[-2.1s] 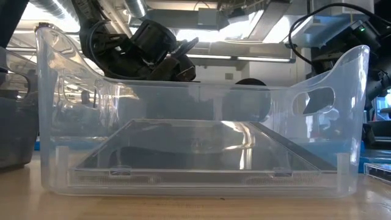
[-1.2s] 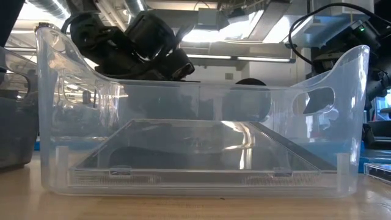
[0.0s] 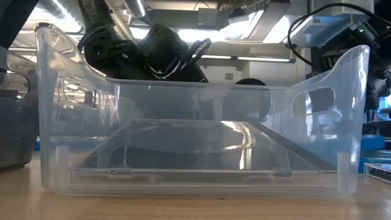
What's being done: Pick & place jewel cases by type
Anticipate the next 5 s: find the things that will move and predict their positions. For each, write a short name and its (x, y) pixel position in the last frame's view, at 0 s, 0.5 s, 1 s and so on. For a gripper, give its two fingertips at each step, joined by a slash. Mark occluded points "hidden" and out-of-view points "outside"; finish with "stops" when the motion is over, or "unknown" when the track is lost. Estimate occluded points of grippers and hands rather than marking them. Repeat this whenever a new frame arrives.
blue translucent disc case: (338, 145) (338, 142) (324, 145) (293, 131) (263, 111) (246, 98) (248, 97) (255, 103) (260, 112) (257, 113) (254, 111)
robot's left gripper: (219, 149)/(217, 151) (219, 149)/(217, 151) (218, 145)/(215, 149) (199, 108)/(199, 102) (195, 77)/(195, 58) (200, 65)/(197, 51) (195, 67)/(194, 61) (197, 79)/(196, 73) (201, 84)/(199, 75) (193, 94)/(190, 82) (193, 90)/(193, 87)
robot's right gripper: (314, 112)/(325, 142) (319, 126)/(325, 140) (315, 121)/(317, 128) (298, 109)/(298, 115) (276, 72)/(275, 77) (271, 66)/(270, 72) (269, 62)/(268, 68) (269, 63)/(267, 69) (265, 78)/(264, 83) stops

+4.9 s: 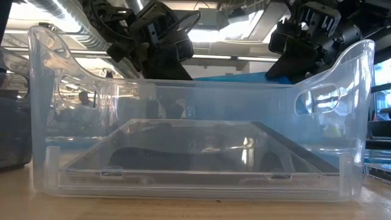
blue translucent disc case: (257, 112) (242, 104) (202, 54) (119, 34) hidden hidden (2, 6) (4, 13) (3, 52) (1, 87) (1, 87)
robot's left gripper: (194, 90)/(193, 86) (188, 86)/(186, 81) (163, 39)/(162, 35) (77, 12)/(74, 6) outside outside outside outside outside outside (74, 33)/(69, 21)
robot's right gripper: (265, 77)/(263, 82) (263, 59)/(259, 70) (269, 48)/(266, 60) (266, 64)/(266, 73) (265, 63)/(266, 72) (261, 55)/(262, 65) (259, 52)/(260, 62) stops

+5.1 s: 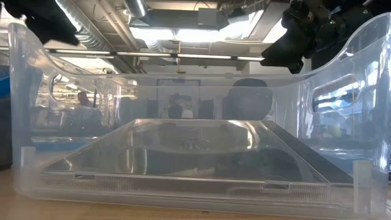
blue translucent disc case: (79, 144) (79, 144) (79, 144) (84, 144) (90, 144) (90, 144) (90, 144) (90, 144) (91, 142) (92, 137) (100, 115)
robot's left gripper: (80, 45)/(77, 35) (94, 89)/(95, 85) (113, 124)/(115, 122) (126, 141)/(125, 140) (146, 131)/(145, 129) (125, 97)/(126, 91) (97, 124)/(103, 120) (95, 137)/(101, 132) (100, 142)/(106, 135) (103, 132)/(108, 123) (115, 119)/(118, 107)
robot's right gripper: (261, 55)/(260, 63) (258, 68)/(257, 75) (252, 76)/(252, 82) (251, 74)/(250, 80) (239, 60)/(239, 66) (198, 73)/(197, 76) (152, 112)/(152, 110) (142, 140)/(142, 136) (142, 143)/(143, 139) (143, 143)/(144, 139) (147, 144)/(149, 140)

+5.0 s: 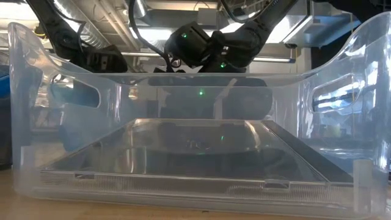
blue translucent disc case: (100, 115) (100, 115) (105, 119) (130, 89) (145, 51) (133, 28) (125, 19) (126, 21) (127, 23) (127, 23) (129, 29)
robot's left gripper: (115, 118)/(118, 106) (115, 118)/(117, 108) (116, 112)/(116, 112) (145, 77)/(145, 76) (150, 30)/(149, 29) (122, 13)/(122, 12) (120, 4)/(120, 4) (123, 7)/(122, 6) (123, 9)/(123, 8) (123, 9)/(123, 8) (131, 19)/(125, 11)
robot's right gripper: (147, 144)/(149, 140) (147, 144)/(149, 140) (173, 140)/(173, 137) (184, 108)/(185, 108) (182, 100)/(184, 101) (163, 61)/(166, 63) (158, 43)/(160, 48) (158, 45)/(161, 49) (158, 43)/(160, 47) (159, 45)/(160, 47) (160, 48)/(161, 49)

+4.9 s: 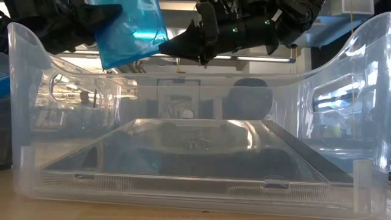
blue translucent disc case: (126, 24) (137, 52) (139, 82) (147, 85) (153, 86) (155, 81) (158, 79) (158, 79) (156, 77) (129, 53) (102, 30)
robot's left gripper: (128, 14)/(123, 8) (136, 41)/(129, 31) (135, 62)/(127, 51) (132, 67)/(126, 56) (148, 49)/(142, 39) (151, 37)/(147, 28) (147, 31)/(144, 25) (157, 40)/(154, 35) (157, 43)/(156, 41) (146, 26)/(146, 24) (111, 1)/outside
robot's right gripper: (159, 46)/(160, 47) (170, 79)/(171, 80) (186, 105)/(187, 105) (193, 113)/(194, 114) (197, 117)/(197, 117) (206, 99)/(206, 99) (204, 93)/(204, 93) (205, 93)/(205, 93) (204, 93)/(204, 93) (212, 97)/(213, 96) (210, 84)/(211, 84)

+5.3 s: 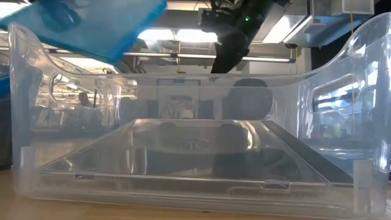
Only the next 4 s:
blue translucent disc case: (1, 87) (3, 88) (5, 88) (8, 95) (12, 113) stops
blue translucent disc case: (86, 15) (66, 20) (46, 24) (29, 31) (20, 39) (13, 59) (16, 95) (17, 98) (17, 98)
smoky grey plastic bin: (7, 112) (11, 112) (15, 112) (20, 112) (24, 112) stops
robot's left gripper: outside outside outside outside outside (4, 3)/outside (39, 2)/outside (48, 11)/outside (82, 17)/outside
robot's right gripper: (210, 80)/(212, 80) (206, 77)/(209, 79) (194, 66)/(197, 70) stops

